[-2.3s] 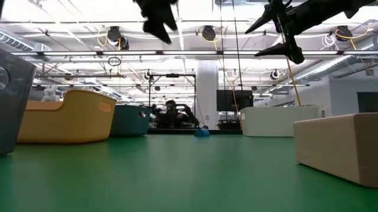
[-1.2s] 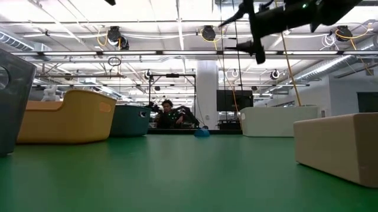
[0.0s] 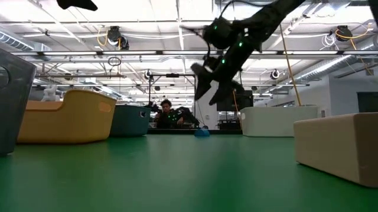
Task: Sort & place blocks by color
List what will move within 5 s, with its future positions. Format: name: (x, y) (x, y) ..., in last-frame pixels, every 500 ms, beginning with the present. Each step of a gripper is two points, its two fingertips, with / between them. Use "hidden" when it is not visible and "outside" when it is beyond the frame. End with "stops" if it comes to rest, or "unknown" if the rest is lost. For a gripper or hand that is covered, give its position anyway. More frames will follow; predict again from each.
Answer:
blue block: (202, 132) (202, 132) (202, 132) (200, 132) (194, 130) (171, 80) (150, 17) (149, 0) hidden hidden hidden
robot's left gripper: (97, 9)/outside (97, 8)/outside (97, 8)/outside (100, 5)/outside (100, 5)/outside (91, 27)/(87, 3) (123, 15)/(107, 0) (150, 10)/outside (163, 6)/outside outside outside
robot's right gripper: (198, 98)/(210, 102) (196, 119)/(207, 120) (197, 128)/(208, 128) (200, 132)/(205, 132) (193, 131)/(196, 132) (172, 100)/(175, 104) (153, 7)/(154, 17) outside/(151, 1) outside outside outside

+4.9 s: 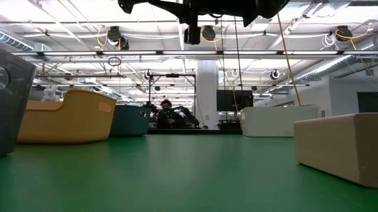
robot's left gripper: outside outside (118, 19)/(116, 11) outside outside outside outside outside outside outside outside
robot's right gripper: outside outside/(160, 8) outside/(180, 16) outside/(195, 4) (241, 2)/(241, 34) outside/(260, 33) (316, 33)/(282, 58) (302, 20)/(266, 47) (254, 10)/(264, 48) outside outside

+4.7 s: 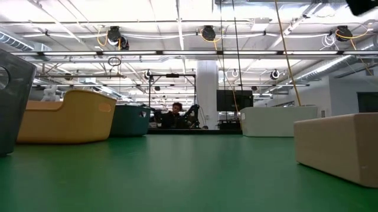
tan block: (343, 148) (343, 148) (343, 148) (343, 148) (343, 148) (343, 148) (343, 148) (353, 155) (351, 147) (320, 128) (288, 110)
robot's right gripper: outside outside outside (372, 6)/(328, 59) outside/(318, 80) (342, 78)/(272, 71) outside/(304, 110) outside/(318, 160) outside/(344, 154) (275, 69)/(264, 70) (250, 75)/(248, 75)

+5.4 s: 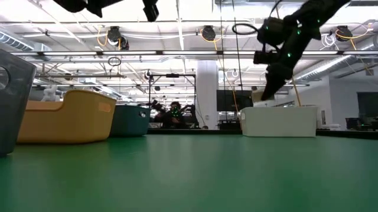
robot's left gripper: outside outside outside outside (124, 18)/(122, 5) (98, 28)/(98, 16) (109, 36)/(111, 25) (114, 57)/(113, 45) (112, 67)/(112, 54) stops
robot's right gripper: (261, 97)/(261, 97) (263, 110)/(264, 110) (266, 110)/(270, 110) (260, 65)/(265, 70) (263, 45)/(265, 52) (268, 54)/(270, 61) (268, 54)/(270, 61) (268, 54)/(270, 61) (268, 79)/(271, 86) (269, 83)/(271, 91) (273, 91)/(275, 99)

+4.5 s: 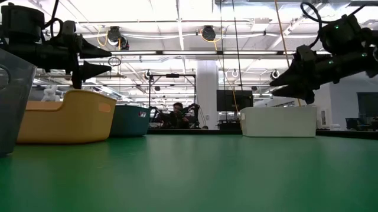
robot's left gripper: (112, 68)/(112, 55) (112, 67)/(112, 55) (112, 67)/(112, 55) (107, 51)/(105, 37) (97, 31)/(92, 17) (92, 23)/(86, 8) (92, 21)/(84, 5) stops
robot's right gripper: (269, 83)/(271, 91) (273, 91)/(275, 99) (269, 62)/(269, 72) (269, 64)/(269, 74) (269, 65)/(269, 74) (269, 64)/(269, 74) (269, 64)/(269, 74) (272, 53)/(271, 63) (278, 39)/(276, 50) (280, 35)/(278, 46) (280, 35)/(278, 46)

